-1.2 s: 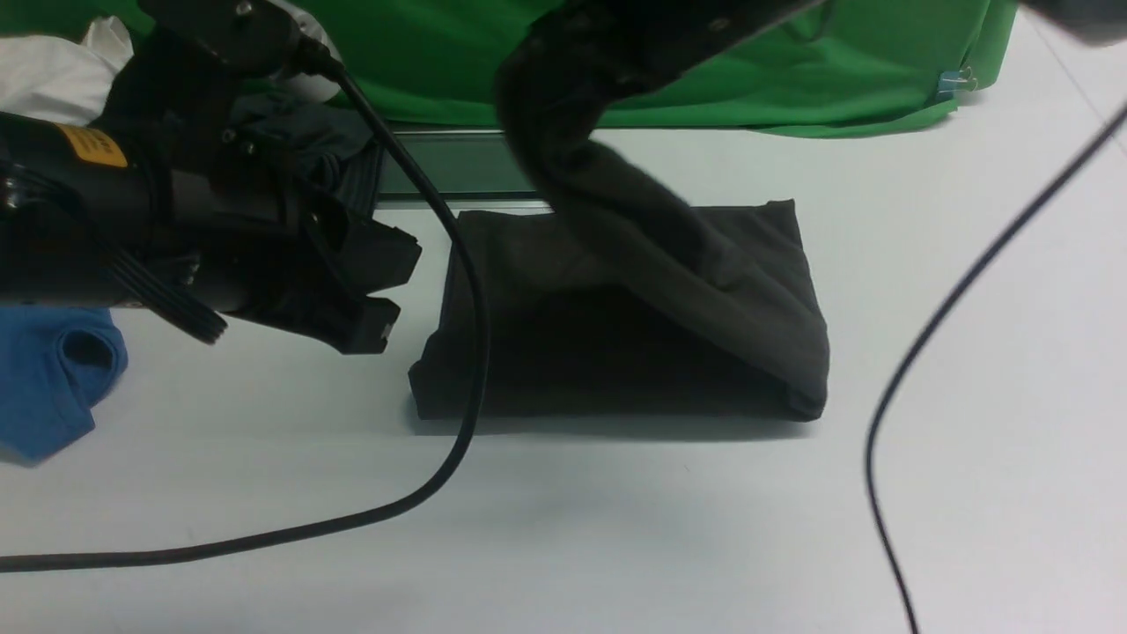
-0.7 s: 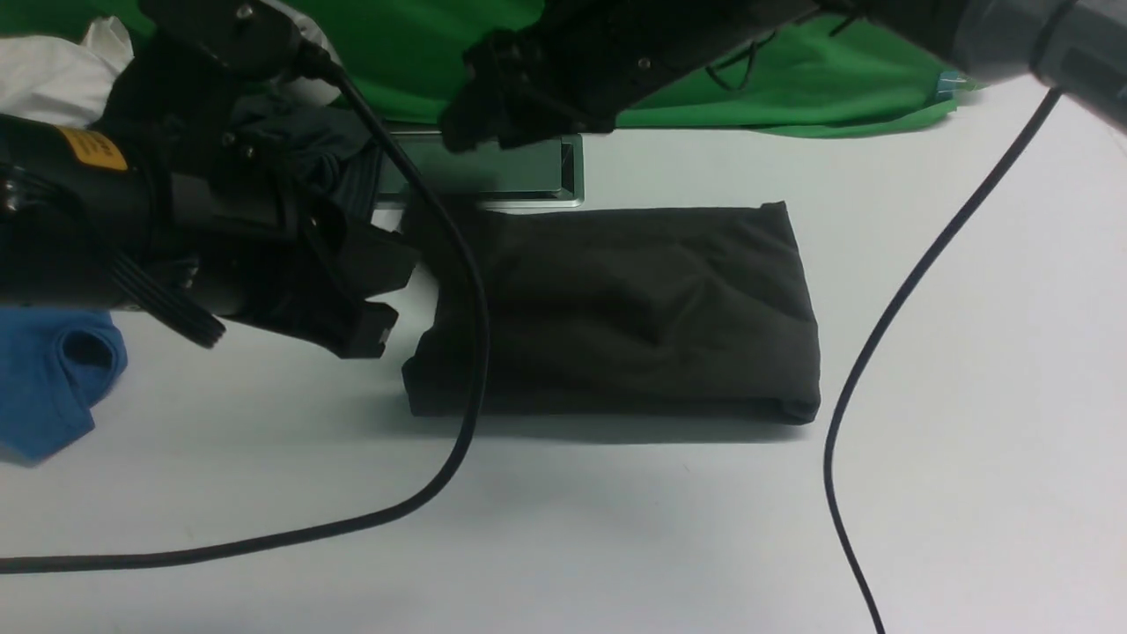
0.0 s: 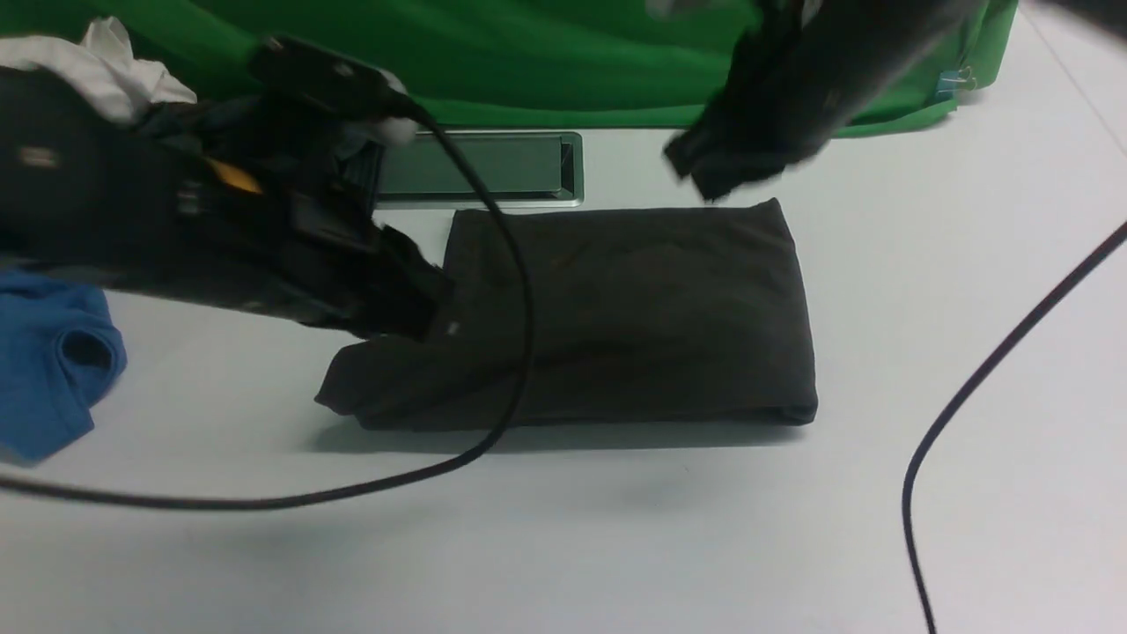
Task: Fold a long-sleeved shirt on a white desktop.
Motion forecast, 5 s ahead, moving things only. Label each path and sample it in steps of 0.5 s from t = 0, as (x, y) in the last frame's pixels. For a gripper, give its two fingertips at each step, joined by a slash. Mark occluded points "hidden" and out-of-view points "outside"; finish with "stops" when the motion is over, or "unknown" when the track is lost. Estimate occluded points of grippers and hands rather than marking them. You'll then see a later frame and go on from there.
robot's left gripper: (433, 291)/(435, 292) (462, 381)/(463, 382) (427, 162)/(429, 163) (113, 247)/(117, 250) (175, 480)/(178, 482) (221, 570)/(224, 571) (222, 572)/(224, 573) (222, 572)/(224, 573) (216, 564)/(219, 565) (87, 525)/(91, 526) (91, 538)/(95, 538)
robot's right gripper: (705, 175)/(710, 173) (762, 368)/(766, 366) (842, 253)/(848, 251) outside outside outside outside outside stops

